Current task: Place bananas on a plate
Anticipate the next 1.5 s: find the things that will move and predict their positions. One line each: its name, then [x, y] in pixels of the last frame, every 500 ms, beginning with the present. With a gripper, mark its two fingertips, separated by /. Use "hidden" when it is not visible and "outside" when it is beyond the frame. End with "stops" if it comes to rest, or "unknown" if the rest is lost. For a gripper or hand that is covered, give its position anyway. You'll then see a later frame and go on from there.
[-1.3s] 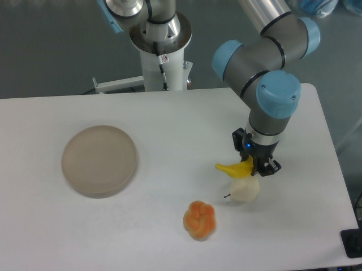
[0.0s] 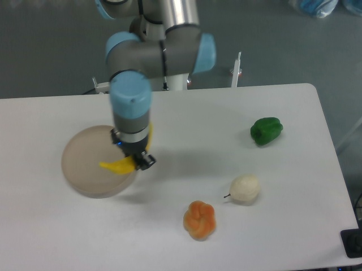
yellow banana: [131, 156] [113, 164] [105, 170] [108, 172]
black robot gripper: [139, 168]/[128, 157] [117, 179]/[105, 169] [122, 186]/[103, 175] [153, 187]/[122, 173]

